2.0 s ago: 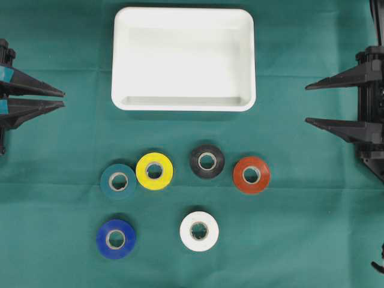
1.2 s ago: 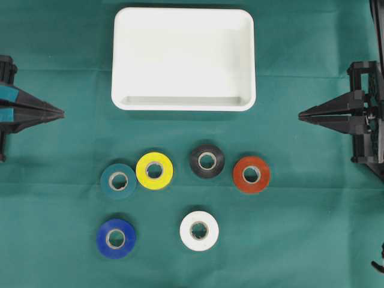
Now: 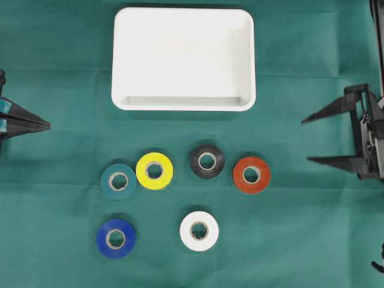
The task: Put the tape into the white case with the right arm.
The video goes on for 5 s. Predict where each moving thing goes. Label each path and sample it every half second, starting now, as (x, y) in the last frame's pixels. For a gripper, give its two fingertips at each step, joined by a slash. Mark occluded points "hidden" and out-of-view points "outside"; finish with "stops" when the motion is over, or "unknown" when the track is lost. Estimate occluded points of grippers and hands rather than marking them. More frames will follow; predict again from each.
yellow tape roll: (154, 171) (154, 171) (154, 171) (154, 171) (154, 171) (154, 171) (154, 171) (154, 171) (153, 171) (150, 170) (148, 162)
robot's left gripper: (50, 125)/(49, 125) (50, 126)/(50, 126) (50, 127)/(50, 128) (47, 128)/(47, 129) (42, 128)/(42, 128) stops
robot's right gripper: (313, 160)/(307, 120) (316, 172)/(306, 134) (289, 179)/(279, 140) (238, 191)/(228, 153) (184, 202)/(176, 165) (158, 207)/(149, 171) (162, 202)/(155, 168) (163, 201)/(156, 167) (160, 186)/(159, 182) (159, 186)/(157, 182) (155, 185)/(154, 181)

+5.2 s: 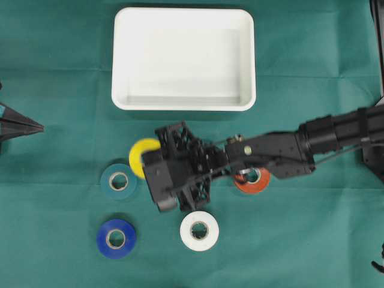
yellow tape roll: (148, 158) (147, 104) (148, 73) (148, 76) (150, 82) stops
robot's right gripper: (153, 175)/(152, 170) (145, 119)/(145, 114) (147, 88)/(147, 83) (146, 98)/(148, 78) (147, 104)/(149, 73) (183, 108)/(184, 77) (219, 116)/(220, 84) (246, 122)/(248, 91) (281, 126)/(283, 95) (299, 128)/(301, 97) (305, 167)/(298, 135)

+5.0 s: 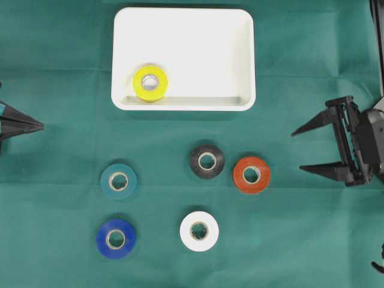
white tape roll: (199, 231) (199, 231) (199, 231) (199, 231) (199, 231) (199, 231) (197, 231) (194, 230) (185, 210) (171, 179) (158, 132)
robot's right gripper: (305, 167)/(298, 135) (301, 173)/(293, 141) (261, 200)/(251, 168) (213, 232)/(200, 202) (197, 235)/(186, 205) (195, 233)/(184, 204) (192, 227)/(186, 210) (191, 220)/(190, 216) (190, 218)/(188, 214) (178, 193)/(177, 189) (157, 124)/(157, 119)

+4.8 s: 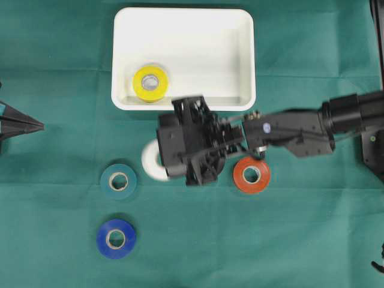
white tape roll: (163, 160) (152, 89) (152, 55) (154, 51) (147, 45) stops
robot's right gripper: (163, 149)/(162, 144) (153, 76)/(154, 72) (154, 41)/(155, 37) (156, 38)/(157, 33) (152, 52)/(160, 19) (185, 66)/(191, 32) (233, 84)/(240, 50) (269, 97)/(275, 62) (283, 102)/(289, 67) (284, 138)/(283, 103) (290, 163)/(284, 128)

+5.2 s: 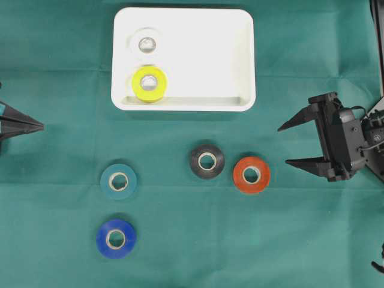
red tape roll: (251, 175) (251, 175) (251, 175) (251, 175) (250, 175) (239, 177) (228, 180) (217, 182) (206, 144) (194, 107) (190, 86)
robot's right gripper: (290, 163)/(284, 128) (270, 172)/(262, 137) (253, 176)/(245, 143) (248, 175)/(241, 143) (245, 166)/(243, 158) (243, 170)/(242, 166) (244, 165)/(243, 160) (215, 172)/(214, 168) (200, 154)/(199, 150) (194, 95)/(194, 91) (192, 67)/(193, 63)

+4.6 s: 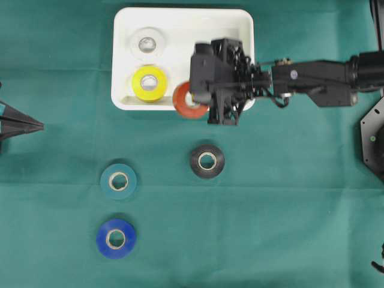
red tape roll: (192, 99) (189, 83) stops
robot's right gripper: (193, 86)/(194, 82) (192, 67)/(192, 64) (191, 69)/(193, 61) (201, 84)/(208, 59) (251, 95)/(256, 69) (287, 102)/(293, 76) (295, 112)/(299, 86) (298, 159)/(294, 131) (296, 163)/(291, 136) (247, 174)/(242, 146) (172, 183)/(167, 155)

